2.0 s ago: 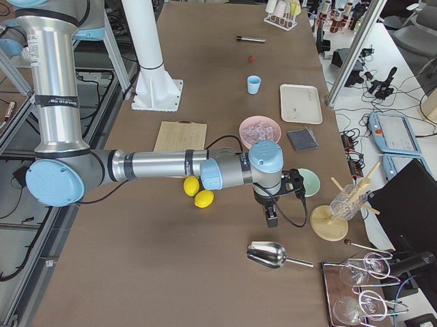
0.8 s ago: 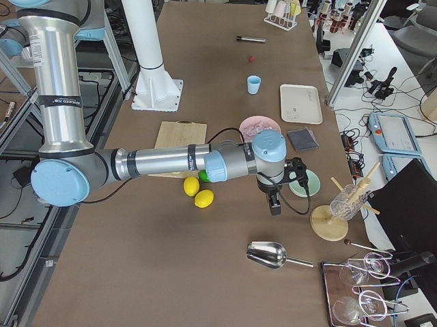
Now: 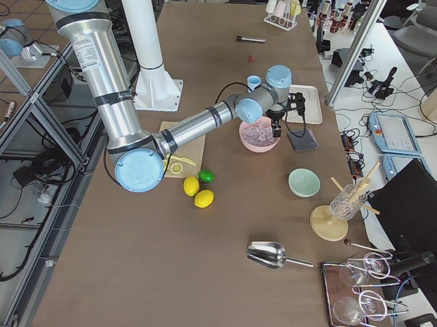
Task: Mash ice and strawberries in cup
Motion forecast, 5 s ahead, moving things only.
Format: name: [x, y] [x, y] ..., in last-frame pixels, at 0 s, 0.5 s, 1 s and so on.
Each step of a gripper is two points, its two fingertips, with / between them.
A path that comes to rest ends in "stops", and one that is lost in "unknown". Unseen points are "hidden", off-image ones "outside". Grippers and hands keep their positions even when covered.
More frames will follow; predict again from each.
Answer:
clear ice cube: [259, 136] [259, 136] [259, 136] [259, 136] [259, 136] [259, 136] [259, 136] [259, 136] [259, 135] [260, 130] [261, 122]
robot's right gripper: [272, 119]/[275, 136] [265, 111]/[267, 127] [261, 115]/[262, 129] [262, 119]/[264, 132] [261, 120]/[263, 133] [260, 122]/[262, 135] [258, 125]/[260, 137] [258, 125]/[260, 135] [258, 127]/[259, 134] [258, 127]/[259, 132] [260, 119]/[260, 124]

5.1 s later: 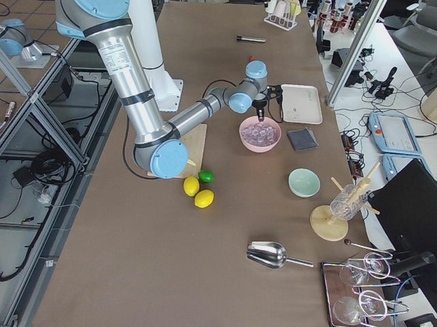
clear ice cube: [262, 121] [261, 101] [260, 80] [257, 75] [256, 74] hidden hidden hidden hidden hidden hidden
robot's right gripper: [260, 117]/[261, 122] [263, 91]/[263, 95] [260, 73]/[260, 77] [257, 68]/[257, 72] [256, 70]/[256, 73] [256, 66]/[255, 76] [260, 72]/[260, 84] [255, 105]/[260, 117] [254, 119]/[261, 131] [256, 122]/[261, 134] [253, 122]/[258, 134]

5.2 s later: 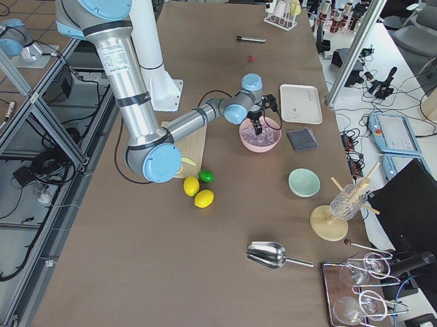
clear ice cube: [257, 135] [257, 135] [257, 135] [257, 135] [257, 134] [256, 132] [256, 129] [256, 114] [257, 93] [257, 72] [256, 74]
robot's left gripper: [271, 2]/[267, 8] [271, 2]/[268, 8] [271, 2]/[268, 8] [271, 2]/[268, 8] [271, 2]/[268, 8] [271, 2]/[268, 8] [271, 2]/[268, 8] [271, 3]/[268, 8] [270, 6]/[267, 12] [269, 11]/[265, 16] [269, 11]/[266, 17]
robot's right gripper: [253, 122]/[257, 134] [252, 124]/[256, 134] [252, 126]/[256, 134] [252, 126]/[256, 134] [252, 127]/[255, 135] [252, 129]/[254, 133] [254, 121]/[255, 125] [258, 92]/[259, 96] [259, 73]/[259, 77] [257, 69]/[257, 72] [260, 73]/[260, 75]

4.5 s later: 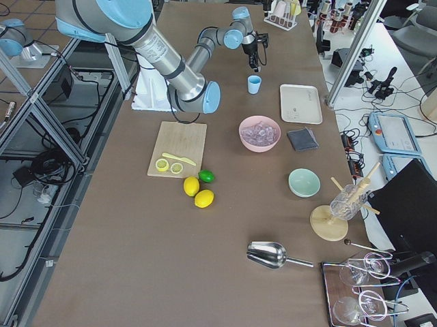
clear ice cube: [257, 72] [256, 74] [255, 77] [253, 80] hidden hidden hidden hidden hidden hidden hidden
robot's right gripper: [257, 69]/[257, 72] [260, 73]/[260, 76] [255, 76]/[255, 79] [254, 78]/[253, 82] [260, 66]/[259, 76] [262, 74]/[263, 86] [258, 102]/[262, 115] [265, 120]/[270, 133] [267, 122]/[272, 135] [264, 122]/[269, 135] [264, 123]/[268, 135]

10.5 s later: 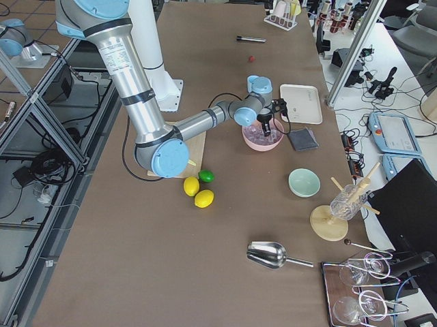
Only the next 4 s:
clear ice cube: [268, 137] [268, 127] [268, 118] [262, 104] [254, 90] [247, 78] [250, 78] [252, 78] [254, 78]
robot's left gripper: [271, 10]/[267, 15] [271, 10]/[267, 15] [270, 10]/[267, 16] [270, 11]/[267, 17] [269, 14]/[265, 19] [267, 17]/[263, 22] [264, 22]/[260, 26] stops
robot's right gripper: [264, 129]/[266, 136] [264, 130]/[266, 134] [266, 116]/[267, 120] [262, 87]/[262, 91] [249, 76]/[249, 79] [248, 74]/[247, 77] [250, 75]/[250, 78] [251, 75]/[251, 78] [254, 75]/[254, 78]

